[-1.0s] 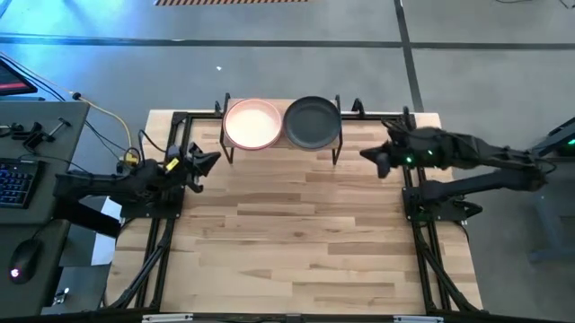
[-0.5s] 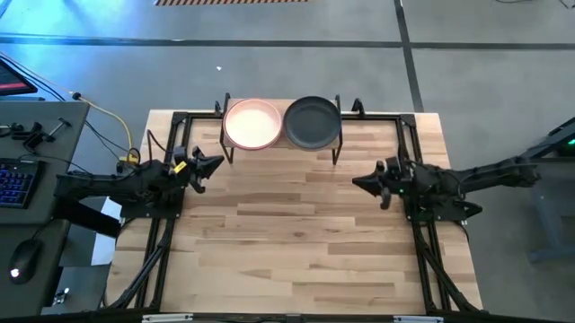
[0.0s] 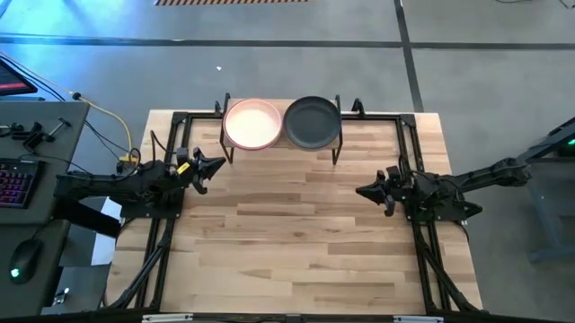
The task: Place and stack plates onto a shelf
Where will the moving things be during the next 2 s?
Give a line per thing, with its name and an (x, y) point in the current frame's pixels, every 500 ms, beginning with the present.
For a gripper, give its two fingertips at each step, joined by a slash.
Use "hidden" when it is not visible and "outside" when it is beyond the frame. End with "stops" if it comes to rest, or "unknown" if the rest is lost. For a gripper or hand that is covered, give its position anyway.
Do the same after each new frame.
robot's left gripper: (227, 160)/(227, 160) (225, 168)/(225, 168) (226, 173)/(226, 173) stops

